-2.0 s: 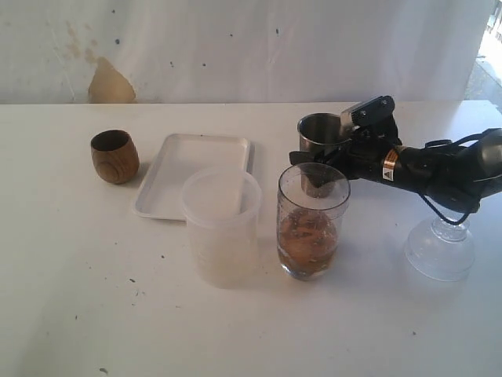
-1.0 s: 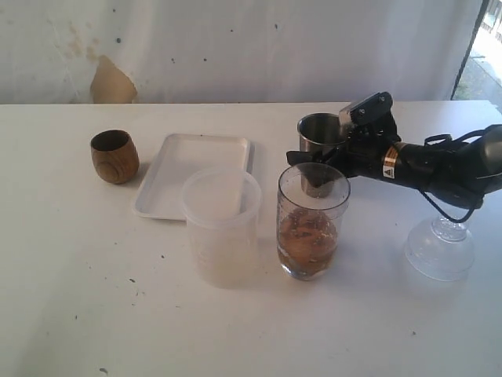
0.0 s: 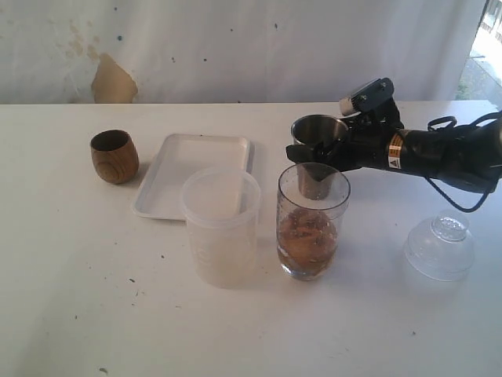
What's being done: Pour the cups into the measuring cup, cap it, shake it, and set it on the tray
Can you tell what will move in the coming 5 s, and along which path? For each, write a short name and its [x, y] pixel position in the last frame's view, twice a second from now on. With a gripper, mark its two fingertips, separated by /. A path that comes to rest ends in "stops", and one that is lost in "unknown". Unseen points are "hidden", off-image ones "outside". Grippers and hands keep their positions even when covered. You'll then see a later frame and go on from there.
robot's right gripper: [288, 152]/[327, 129] [288, 145]/[327, 121] [296, 111]/[340, 87] [341, 40]/[400, 55] [328, 50]/[385, 41] [414, 16]/[492, 8] [491, 112]/outside [465, 170]/outside [441, 202]/outside [437, 226]/[494, 226] [433, 234]/[484, 234]

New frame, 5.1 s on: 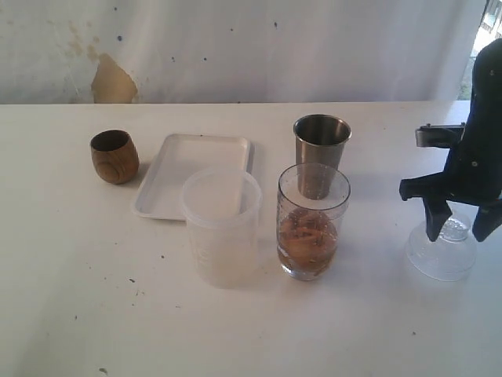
clear dome lid: [442, 247] [442, 240] [435, 214] [395, 171] [329, 156] [353, 191] [398, 238] [439, 283] [429, 283] [422, 277] [419, 275]
robot's right gripper: [433, 238]/[479, 237] [434, 236]/[470, 236] [436, 216]/[474, 217] [403, 151]/[444, 154] [320, 144]/[360, 149] [316, 132]/[355, 137] [430, 145]/[476, 145] [429, 265]/[470, 266] [420, 270]/[458, 272] [413, 256]/[453, 257] [410, 255]/[454, 256]

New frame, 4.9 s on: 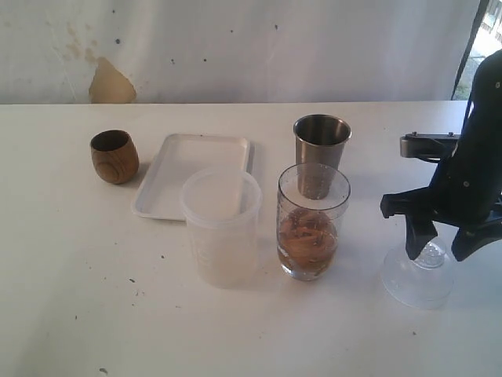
clear dome lid: [419, 274] [420, 276] [412, 265] [368, 206] [337, 169] [332, 169] [334, 174] [333, 174] [329, 171] [325, 169] [323, 164]
robot's right gripper: [411, 255]/[455, 257] [407, 249]/[450, 250] [416, 256]/[450, 256] [408, 137]/[446, 144] [325, 131]/[363, 137] [327, 143]/[363, 148] [327, 146]/[363, 150] [327, 146]/[363, 150] [332, 134]/[369, 138] [320, 141]/[357, 146] [319, 136]/[355, 141]

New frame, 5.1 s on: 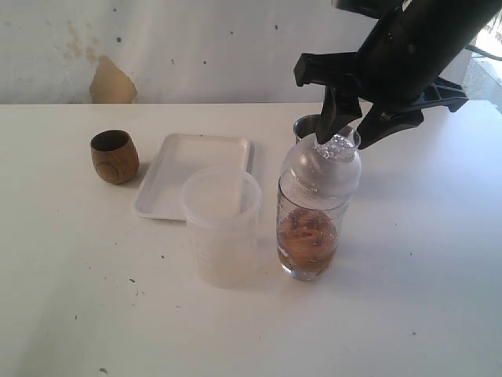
clear dome lid: [322, 163] [320, 171] [319, 170] [316, 170] [315, 174] stops
robot's right gripper: [319, 136]/[355, 141] [315, 145]/[351, 149] [315, 145]/[350, 149] [303, 137]/[347, 143] [309, 126]/[340, 131] [324, 118]/[324, 118] [317, 146]/[317, 146] [311, 143]/[311, 143] [312, 136]/[312, 136] [310, 154]/[310, 154] [311, 135]/[311, 135]

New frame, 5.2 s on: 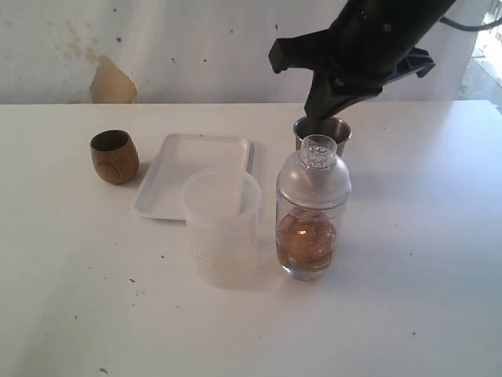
clear dome lid: [314, 174] [314, 174] [314, 174] [314, 174] [313, 174] [315, 171] [317, 167] [317, 167] [308, 164] [320, 141] [332, 117]
clear measuring cup with amber liquid: [310, 223] [310, 223] [310, 223] [310, 223] [310, 223] [311, 220] [313, 216] [311, 216] [304, 214] [312, 194] [321, 175]
translucent plastic tub: [222, 226] [222, 226] [222, 226] [222, 226] [222, 226] [222, 226] [222, 226] [222, 226] [222, 226] [184, 229] [146, 232]
robot's right gripper: [310, 113]/[314, 113] [306, 72]/[390, 58] [333, 90]/[421, 74] [310, 232]/[387, 193] [285, 262]/[353, 221] [261, 239]/[326, 211] [269, 211]/[337, 193] [268, 208]/[336, 191] [269, 206]/[325, 191] [273, 205]/[330, 188] [252, 178]/[312, 154]

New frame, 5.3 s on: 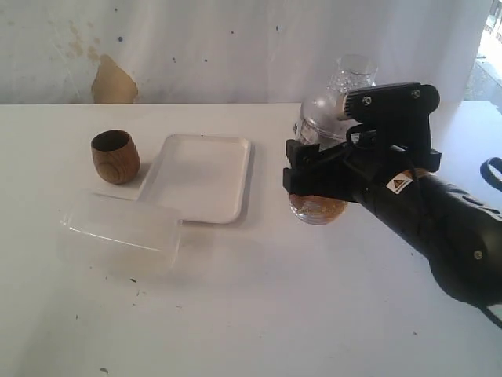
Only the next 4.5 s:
clear dome lid: [340, 103] [330, 94] [323, 89] [326, 91] [329, 96] [341, 95] [349, 97] [346, 107] [344, 112] [344, 112]
clear measuring cup with amber liquid: [326, 163] [320, 157] [315, 155] [319, 159] [321, 164] [327, 163] [333, 166] [336, 175] [335, 181] [335, 181]
translucent plastic tub: [123, 234] [120, 226] [122, 220] stops
robot's right gripper: [292, 148]/[356, 138] [273, 154]/[334, 136] [283, 142]/[348, 122] [290, 146]/[353, 128] [293, 146]/[358, 133] [289, 150]/[353, 128] [301, 137]/[366, 130] [297, 166]/[359, 149] stops

